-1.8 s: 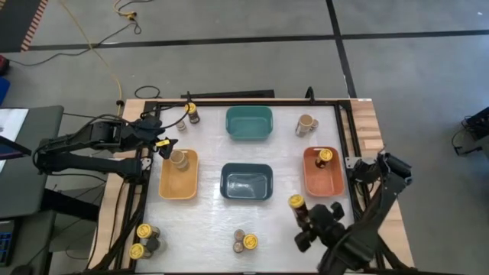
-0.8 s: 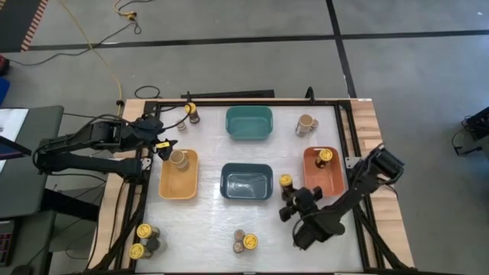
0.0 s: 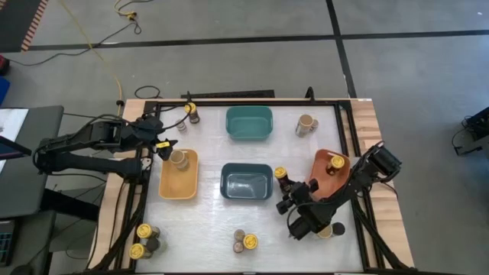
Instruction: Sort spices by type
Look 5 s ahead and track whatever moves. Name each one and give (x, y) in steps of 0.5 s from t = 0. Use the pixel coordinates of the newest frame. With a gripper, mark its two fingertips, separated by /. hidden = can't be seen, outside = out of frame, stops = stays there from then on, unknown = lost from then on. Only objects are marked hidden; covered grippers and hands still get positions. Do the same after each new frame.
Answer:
robot's right gripper: (280, 185)/(288, 180) (280, 185)/(288, 180) (278, 187)/(287, 180) (272, 196)/(277, 186) (275, 202)/(280, 191) (289, 194)/(300, 176) (294, 188)/(310, 174) (279, 180)/(294, 166) (282, 183)/(295, 170) (279, 185)/(291, 172) (276, 186)/(287, 174)

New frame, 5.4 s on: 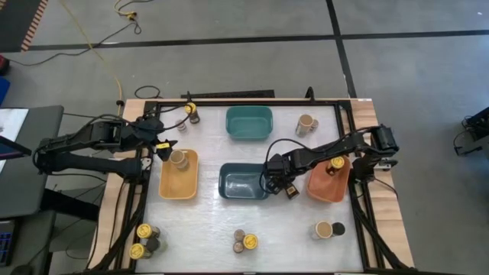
yellow-capped spice bottle: (287, 186) (287, 182) (280, 172) (274, 163) (268, 154) (264, 151) (260, 148) (256, 147) (253, 147) stops
robot's left gripper: (167, 130)/(177, 141) (167, 130)/(177, 141) (167, 130)/(177, 141) (174, 125)/(184, 135) (195, 127)/(204, 138) (234, 138)/(232, 154) (252, 146)/(248, 163) (256, 147)/(253, 162) stops
robot's right gripper: (278, 183)/(286, 175) (278, 178)/(286, 172) (287, 161)/(296, 157) (281, 157)/(290, 152) (264, 146)/(272, 140) (260, 135)/(267, 124) (255, 143)/(261, 131) (254, 143)/(261, 131) (250, 144)/(256, 132) stops

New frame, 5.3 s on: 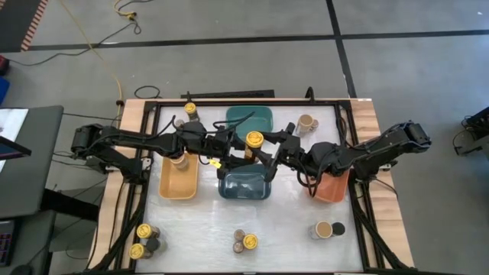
yellow-capped spice bottle: (252, 147) (252, 147) (252, 147) (244, 148) (237, 152) (232, 156) stops
robot's left gripper: (256, 149)/(254, 160) (256, 150)/(254, 161) (256, 149)/(254, 160) (247, 146)/(246, 157) (232, 149)/(231, 160) (230, 153)/(228, 165) stops
robot's right gripper: (249, 145)/(256, 131) (249, 145)/(256, 131) (248, 147)/(258, 129) (249, 156)/(259, 136) (262, 158)/(271, 138) (248, 166)/(255, 146) (245, 172)/(251, 151) (244, 172)/(252, 149) (232, 168)/(241, 146) (231, 164)/(237, 148) (232, 165)/(237, 150)

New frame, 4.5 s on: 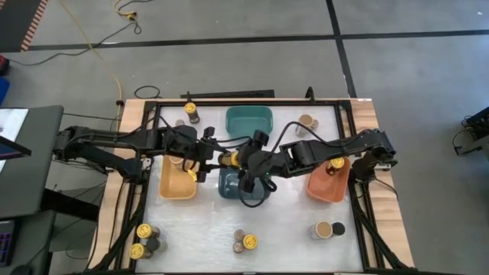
yellow-capped spice bottle: (231, 159) (231, 159) (232, 160) (247, 162) (271, 165) (294, 168) (315, 164) hidden hidden hidden hidden
robot's left gripper: (229, 154)/(227, 166) (230, 154)/(228, 167) (229, 154)/(227, 167) (229, 150)/(227, 167) (207, 133)/(207, 151) (180, 130)/(183, 146) (184, 140)/(186, 155) stops
robot's right gripper: (231, 164)/(237, 148) (232, 165)/(237, 150) (232, 165)/(237, 150) (234, 165)/(240, 151) (252, 167)/(261, 156) (285, 173)/(296, 163) (311, 170)/(322, 164) (319, 165)/(330, 160) (314, 164)/(325, 159) (316, 159)/(327, 154) (316, 159)/(328, 155)

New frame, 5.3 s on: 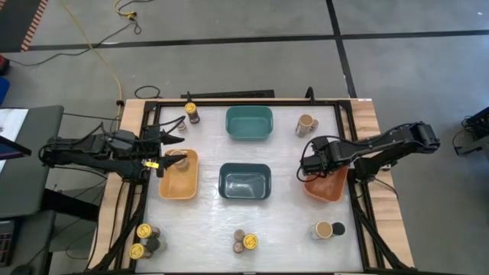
robot's right gripper: (316, 159)/(328, 155) (315, 161)/(329, 155) (317, 159)/(333, 152) (314, 154)/(330, 149) (299, 167)/(315, 165) (300, 183)/(316, 184) (298, 185)/(311, 187) (301, 188)/(307, 187) stops

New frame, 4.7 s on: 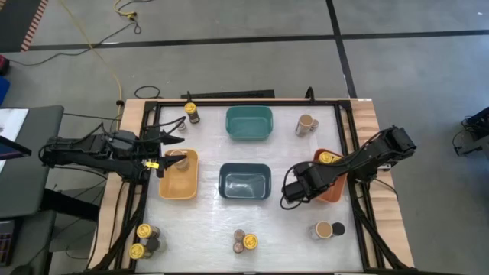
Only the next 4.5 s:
yellow-capped spice bottle: (322, 163) (321, 163) (315, 162) (311, 162) stops
yellow-capped spice bottle: (334, 167) (333, 166) (327, 163) (323, 161) stops
robot's right gripper: (303, 189)/(305, 189) (303, 190)/(304, 189) (301, 191)/(302, 190) (303, 195)/(303, 194) (303, 197)/(304, 195) (303, 197)/(304, 195) (303, 197)/(305, 195) (300, 200)/(306, 193) (304, 196)/(312, 188) (286, 194)/(296, 190)

